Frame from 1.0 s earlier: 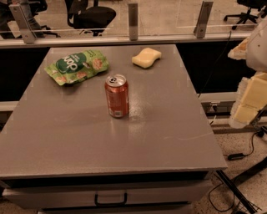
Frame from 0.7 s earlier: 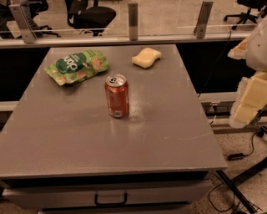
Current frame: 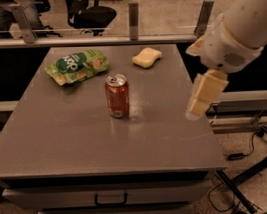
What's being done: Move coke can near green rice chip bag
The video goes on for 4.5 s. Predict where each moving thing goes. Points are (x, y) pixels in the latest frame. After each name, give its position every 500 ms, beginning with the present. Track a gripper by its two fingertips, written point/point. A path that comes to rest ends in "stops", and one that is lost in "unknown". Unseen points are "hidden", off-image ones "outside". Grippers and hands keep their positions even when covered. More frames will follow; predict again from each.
red coke can: (117, 96) (117, 96) (117, 96) (117, 96) (117, 96) (115, 91) (106, 79) (95, 67) (88, 62) (90, 65)
robot gripper: (191, 117)/(192, 103) (160, 114)/(162, 99) (129, 111)/(132, 96) (117, 111)/(120, 95) (110, 108)/(116, 94) (107, 99)/(113, 87) (96, 84)/(103, 74) (84, 71)/(92, 61) (78, 65)/(86, 56) (79, 68)/(88, 59)

